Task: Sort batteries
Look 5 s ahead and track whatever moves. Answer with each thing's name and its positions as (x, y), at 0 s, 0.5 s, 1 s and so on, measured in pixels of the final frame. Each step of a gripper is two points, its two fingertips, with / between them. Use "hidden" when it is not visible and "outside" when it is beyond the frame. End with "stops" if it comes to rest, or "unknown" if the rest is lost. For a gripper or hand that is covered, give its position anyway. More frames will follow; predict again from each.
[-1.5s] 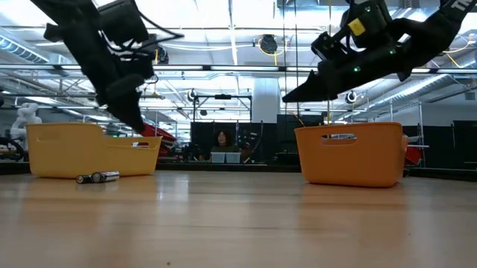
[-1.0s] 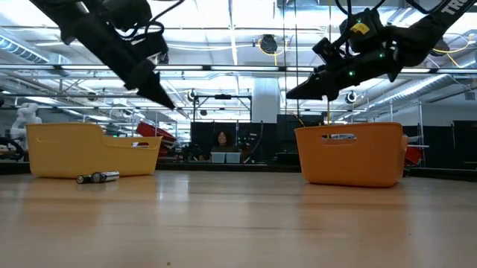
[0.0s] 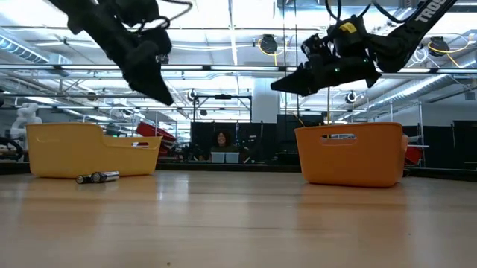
thick silver and black battery: (106, 177) (106, 177) (106, 177) (111, 177) (121, 176) (130, 176) (138, 176) (143, 176) (141, 176) stops
robot's left gripper: (173, 102)/(175, 100) (170, 126)/(166, 125) (141, 150)/(126, 151) (112, 172)/(87, 175) (97, 175)/(72, 179) (111, 179)/(88, 185) (112, 178)/(92, 185) (120, 178)/(101, 185) (156, 169)/(142, 177) (171, 151)/(160, 158) (154, 159)/(142, 163)

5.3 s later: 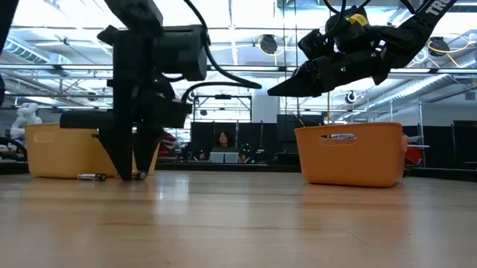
thick silver and black battery: (134, 176) (146, 152) (156, 132) hidden hidden hidden hidden hidden hidden hidden hidden
robot's left gripper: (144, 177)/(128, 181) (138, 184)/(134, 186) (170, 125)/(168, 127) (140, 137)/(141, 138) (121, 155)/(123, 156) (141, 134)/(143, 135) (156, 119)/(151, 120) (118, 162)/(94, 166) (103, 173)/(78, 181) (94, 184)/(75, 188) (92, 187)/(89, 188)

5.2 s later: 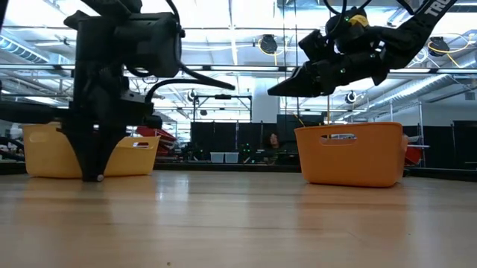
slim silver and black battery: (95, 177) (133, 178) (137, 166) (133, 144) (119, 136) (97, 142) hidden hidden hidden hidden hidden
robot's left gripper: (97, 187)/(94, 187) (135, 182)/(132, 183) (136, 173)/(134, 173) (133, 150)/(131, 150) (120, 135)/(118, 136) (97, 144)/(93, 145) (121, 130)/(117, 132) (146, 86)/(148, 83) (135, 75)/(135, 70) (141, 64)/(141, 56) (138, 80)/(137, 73)
robot's right gripper: (268, 91)/(267, 92) (268, 92)/(268, 93) (269, 93)/(268, 93) (269, 95)/(269, 95) (270, 99)/(270, 98) (274, 99)/(273, 99) (278, 89)/(277, 91) (288, 88)/(288, 90) (310, 95)/(310, 97) (331, 90)/(331, 93) (348, 83)/(348, 86)

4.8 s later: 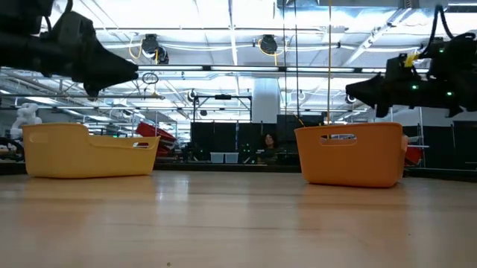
robot's left gripper: (140, 73)/(139, 65) (135, 84)/(133, 77) (134, 86)/(131, 79) (133, 86)/(130, 79) (133, 84)/(130, 77) (129, 78)/(126, 69) (127, 68)/(123, 58) stops
robot's right gripper: (344, 86)/(345, 90) (347, 89)/(348, 93) (346, 114)/(348, 119) (353, 116)/(355, 121) (360, 83)/(360, 88) (365, 98)/(365, 104) (369, 76)/(368, 82) stops

